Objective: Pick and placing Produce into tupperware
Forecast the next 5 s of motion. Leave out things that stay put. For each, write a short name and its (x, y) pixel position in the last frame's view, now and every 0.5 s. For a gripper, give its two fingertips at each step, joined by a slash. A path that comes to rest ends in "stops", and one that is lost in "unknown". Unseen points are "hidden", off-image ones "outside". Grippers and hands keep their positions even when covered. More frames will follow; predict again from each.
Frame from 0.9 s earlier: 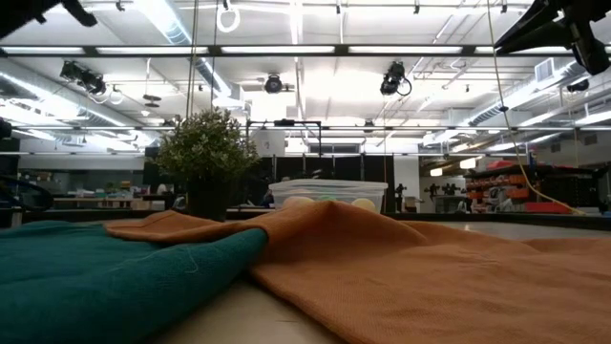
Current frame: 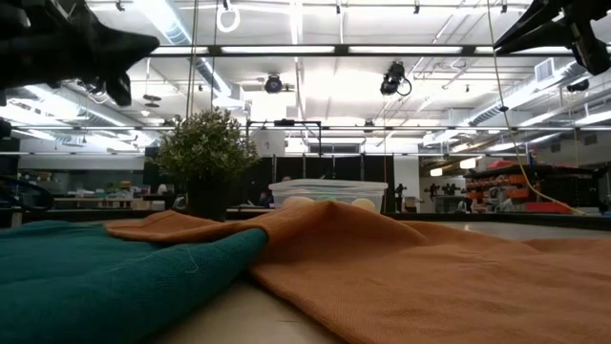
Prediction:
robot's left gripper: (157, 42)/(157, 42) (152, 77)/(152, 77) (152, 86)/(151, 83) (154, 73)/(151, 69) stops
robot's right gripper: (493, 49)/(493, 49) (493, 49)/(493, 49) (493, 48)/(493, 48) (498, 60)/(498, 60) (501, 96)/(501, 96) (501, 102)/(501, 102) (504, 105)/(504, 105) (437, 85)/(437, 85) (438, 39)/(438, 39) (481, 16)/(481, 16) (476, 26)/(476, 26)

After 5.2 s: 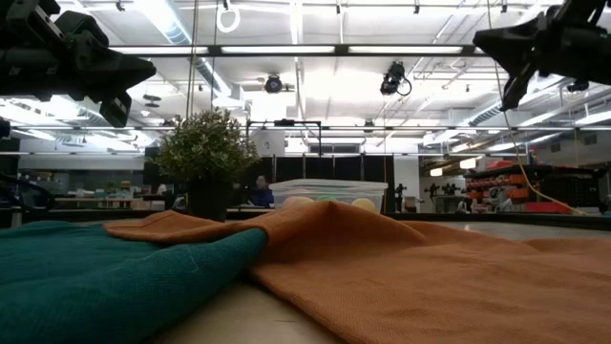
robot's right gripper: (475, 35)/(475, 35) (480, 86)/(480, 86) (490, 80)/(490, 80) stops

